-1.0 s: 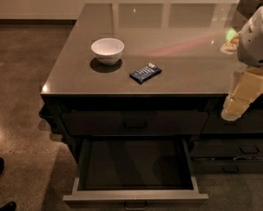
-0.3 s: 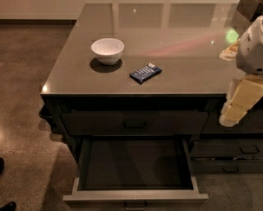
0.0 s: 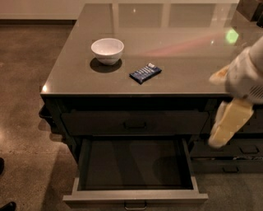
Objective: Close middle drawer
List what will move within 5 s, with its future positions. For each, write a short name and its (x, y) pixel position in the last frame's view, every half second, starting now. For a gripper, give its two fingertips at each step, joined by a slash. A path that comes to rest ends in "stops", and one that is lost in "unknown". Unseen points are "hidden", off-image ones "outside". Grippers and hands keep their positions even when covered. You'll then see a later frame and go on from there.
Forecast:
robot gripper: (210, 80)/(214, 145) (196, 109)/(204, 169) (188, 127)/(198, 186) (183, 139)/(193, 196) (177, 152)/(191, 202) (172, 166)/(188, 209) (164, 178)/(181, 209) (154, 189)/(172, 209) (151, 193)/(168, 209) (152, 198)/(168, 209) (154, 202)/(168, 209)

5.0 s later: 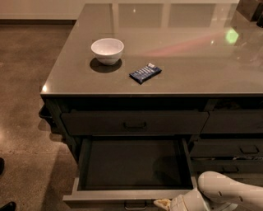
dark gray drawer with metal handle: (135, 170) (135, 169) (135, 168) (135, 166) (135, 163) (135, 154) (135, 152) (135, 149) (134, 139) (134, 138) (134, 134)
robot gripper: (154, 202)/(168, 209) (152, 198)/(163, 209) (152, 197)/(162, 209) (154, 196)/(162, 209) (158, 192)/(164, 209) (160, 184)/(162, 209) (159, 183)/(161, 209) (155, 174)/(158, 209) (153, 165)/(155, 207) (152, 162)/(155, 204) (151, 158)/(154, 197)

